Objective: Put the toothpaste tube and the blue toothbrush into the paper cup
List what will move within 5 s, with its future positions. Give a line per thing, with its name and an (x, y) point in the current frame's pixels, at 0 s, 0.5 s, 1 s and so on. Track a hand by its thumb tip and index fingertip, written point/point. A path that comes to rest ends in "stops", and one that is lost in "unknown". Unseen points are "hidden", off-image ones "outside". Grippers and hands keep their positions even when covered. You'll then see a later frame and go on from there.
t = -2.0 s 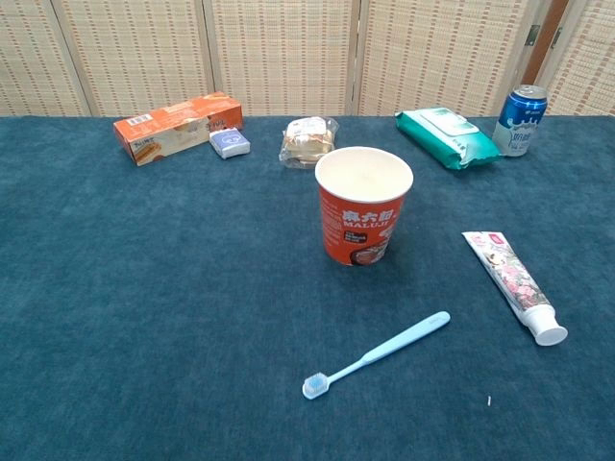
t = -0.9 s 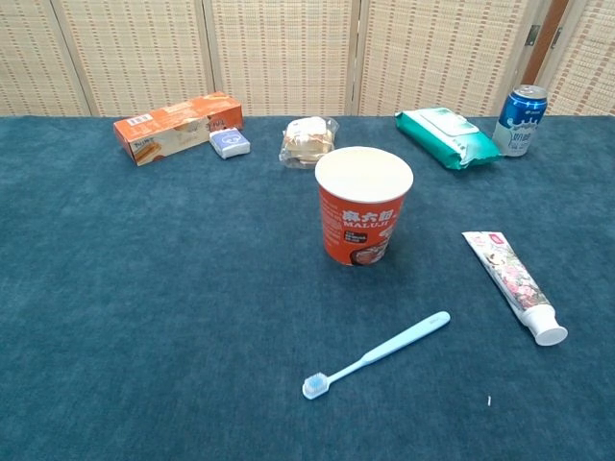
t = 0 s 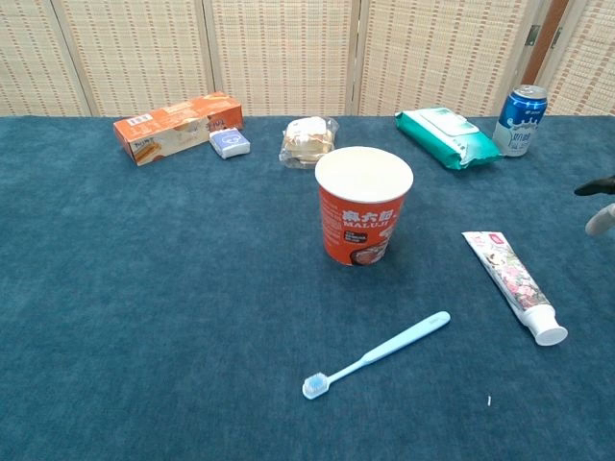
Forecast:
five-fingered robot hand: (613, 293)/(589, 231) (612, 310)/(527, 255) (574, 316)/(494, 264) (540, 325)/(460, 274) (509, 334)/(433, 281) (527, 326)/(453, 280) (530, 328)/(465, 286) (522, 327)/(468, 294) (517, 327)/(489, 302) (516, 319)/(490, 293) (521, 298)/(495, 269)

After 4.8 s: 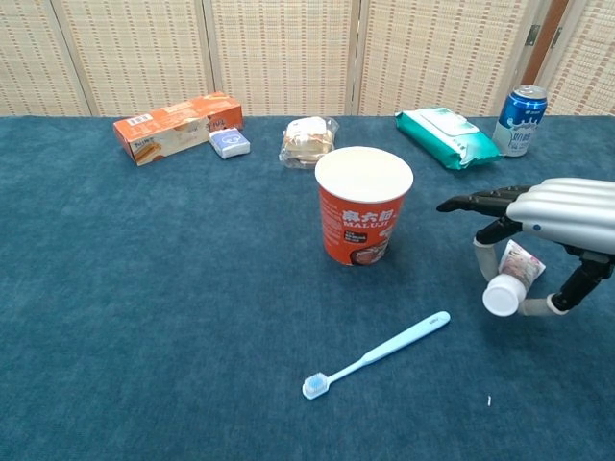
white floral toothpaste tube: (512, 278) (506, 265) (497, 253) (490, 239) (469, 211) (408, 166) (352, 105) (338, 60) (364, 58) (381, 74) (379, 105)
five-fingered robot hand: (520, 307)/(493, 279) (523, 283)/(497, 253) (521, 261)/(494, 230) (519, 238)/(492, 206) (498, 206)/(469, 173) (437, 152)/(408, 117) (377, 77)/(356, 43) (360, 23)/(346, 0) (381, 19)/(369, 0) (396, 44)/(386, 14) (388, 81)/(380, 54)

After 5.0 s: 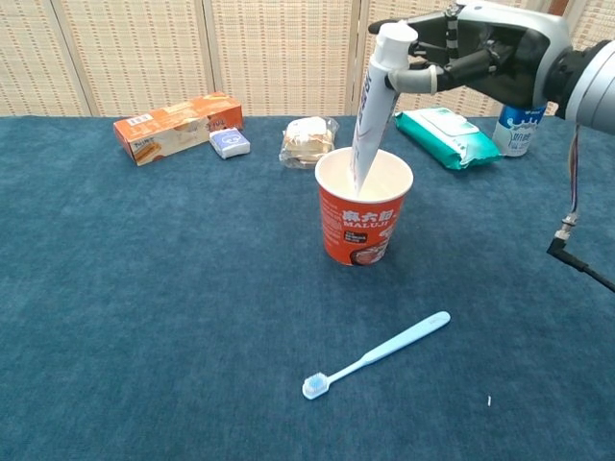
white floral toothpaste tube: (379, 105) (366, 121) (361, 135) (360, 149) (360, 163) (359, 169) (359, 171) (362, 175) (366, 175) (369, 173) (386, 178)
five-fingered robot hand: (388, 81)/(380, 54) (376, 94)/(368, 69) (369, 107)/(363, 84) (367, 123)/(362, 102) (365, 140)/(361, 119) (364, 147)/(359, 126) (364, 149)/(359, 128) (366, 154)/(362, 133) (371, 154)/(367, 133) (376, 152)/(370, 131) (377, 153)/(365, 133)

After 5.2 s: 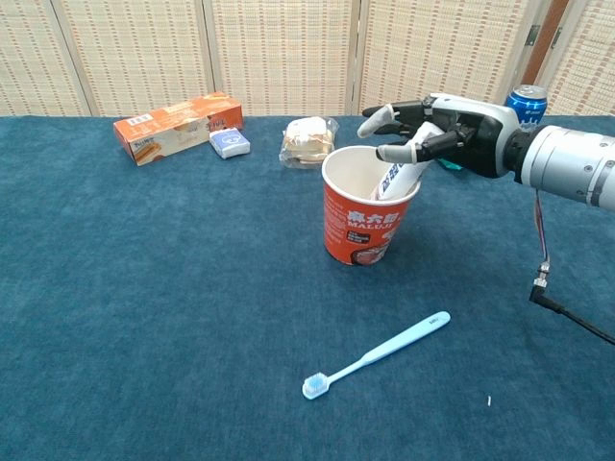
five-fingered robot hand: (378, 152)/(360, 134) (379, 145)/(359, 127) (394, 119)/(363, 82) (425, 124)/(378, 61) (467, 207)/(406, 136) (490, 304)/(432, 250) (472, 343)/(419, 296) (446, 362)/(400, 322) (420, 373)/(380, 338) (401, 372)/(366, 344) (392, 371)/(360, 345)

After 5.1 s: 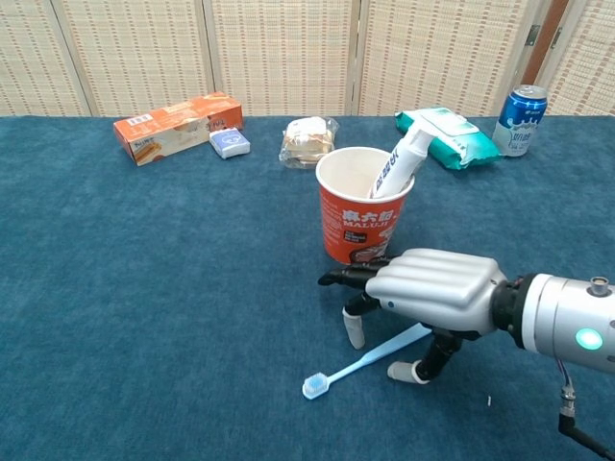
five-fingered robot hand: (390, 371)/(358, 346) (382, 370)/(358, 349) (378, 368)/(360, 351) (377, 365)/(361, 352) (380, 364)/(366, 353) (384, 364)/(381, 359) (386, 365)/(375, 357) (393, 371)/(364, 350) (394, 374)/(363, 350) (386, 377)/(356, 354) (377, 374)/(355, 356)

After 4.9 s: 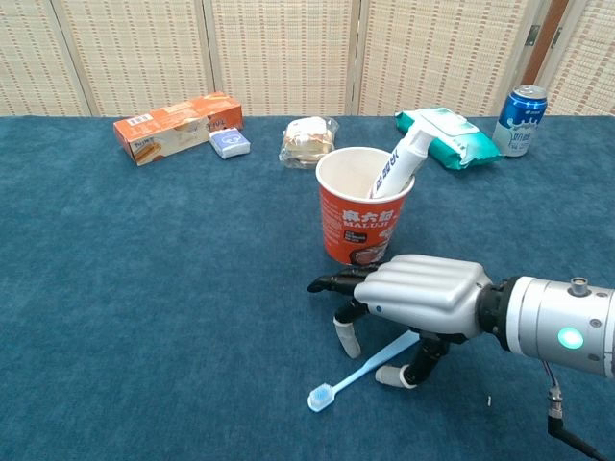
light blue toothbrush: (377, 360) (376, 357) (376, 356) (382, 357) (378, 350) (367, 332) (348, 304) (296, 221) (248, 128) (269, 75) (313, 69)
five-fingered robot hand: (378, 375)/(355, 355) (376, 370)/(357, 357) (376, 369)/(358, 357) (382, 367)/(371, 357) (379, 359)/(367, 347) (373, 340)/(359, 327) (358, 311)/(343, 297) (308, 233)/(293, 221) (261, 141)/(249, 128) (274, 81)/(264, 72) (316, 73)/(307, 65)

